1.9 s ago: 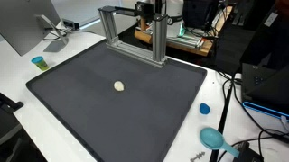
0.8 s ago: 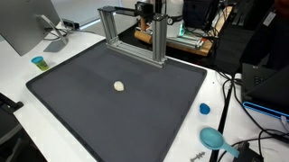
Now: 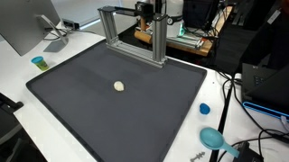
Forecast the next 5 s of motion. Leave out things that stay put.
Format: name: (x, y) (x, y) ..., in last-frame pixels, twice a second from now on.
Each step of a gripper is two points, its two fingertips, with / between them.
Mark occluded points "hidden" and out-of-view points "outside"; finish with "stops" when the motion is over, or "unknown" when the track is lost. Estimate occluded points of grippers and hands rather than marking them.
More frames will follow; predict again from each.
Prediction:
gripper: outside outside outside outside outside outside/(150, 1) outside/(149, 2) outside/(149, 3) (136, 4)/(148, 7) stops

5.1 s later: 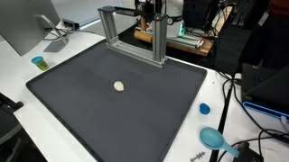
wooden roller with black grip: (144, 24) (144, 24) (144, 24) (144, 24) (144, 24) (144, 24) (144, 24) (143, 23) (138, 23) (129, 21) (128, 22)
gripper: (136, 5)/(146, 7) (137, 3)/(146, 5) (138, 1)/(149, 4) (136, 1)/(148, 4) (137, 6)/(147, 9) (137, 7)/(146, 9) (137, 7)/(147, 9) (139, 7)/(146, 8) (137, 6)/(143, 7) outside outside

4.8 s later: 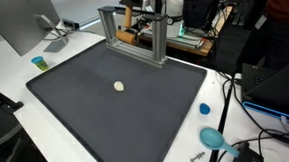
wooden roller with black grip: (128, 22) (128, 22) (128, 28) (127, 39) (126, 52) (124, 64) (122, 66) (119, 65) (118, 65) (117, 66) (115, 68)
gripper: outside outside (127, 2)/(134, 3) (123, 31)/(132, 34) (120, 47)/(128, 50) (120, 47)/(128, 49) (119, 49)/(126, 52) (114, 48)/(120, 51) (114, 49)/(120, 52) (113, 49)/(118, 52) (110, 50)/(115, 53)

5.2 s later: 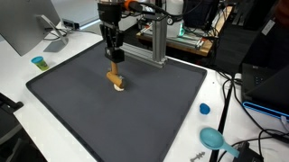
wooden roller with black grip: (115, 69) (117, 73) (117, 74) (117, 75) (117, 75) (116, 75) (116, 75) (115, 75) (109, 75) (101, 75) (103, 70)
gripper: (111, 52)/(116, 55) (113, 56)/(119, 60) (114, 57)/(120, 61) (113, 59)/(120, 63) (113, 59)/(119, 63) (112, 59)/(119, 63) (112, 59)/(119, 63) (108, 59)/(113, 63) (105, 62)/(109, 67) (101, 64)/(104, 69) (97, 50)/(101, 54)

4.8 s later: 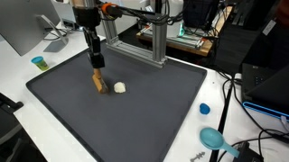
wooden roller with black grip: (98, 74) (110, 68) (120, 74) (120, 75) (121, 75) (125, 73) (114, 61) (109, 46) (121, 56) (120, 61) (121, 65)
gripper: (94, 56)/(97, 60) (106, 50)/(112, 53) (115, 59)/(121, 62) (115, 59)/(122, 63) (114, 59)/(122, 63) (118, 58)/(125, 62) (104, 43)/(112, 46) (101, 27)/(113, 29) (113, 40)/(125, 40) (108, 41)/(121, 41) (115, 51)/(126, 49)

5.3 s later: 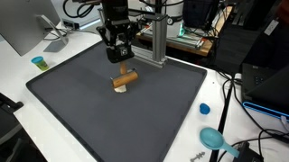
wooden roller with black grip: (123, 67) (120, 68) (117, 68) (117, 68) (120, 73) (120, 74) (119, 74) (120, 73) (120, 73) (119, 70) (118, 67)
gripper: (116, 54)/(126, 51) (111, 57)/(120, 54) (110, 57)/(119, 54) (109, 57)/(119, 53) (115, 65)/(125, 62) (120, 71)/(129, 67) (112, 63)/(122, 60) (113, 63)/(123, 61) (114, 63)/(124, 61) (113, 63)/(123, 60) (112, 60)/(121, 58)

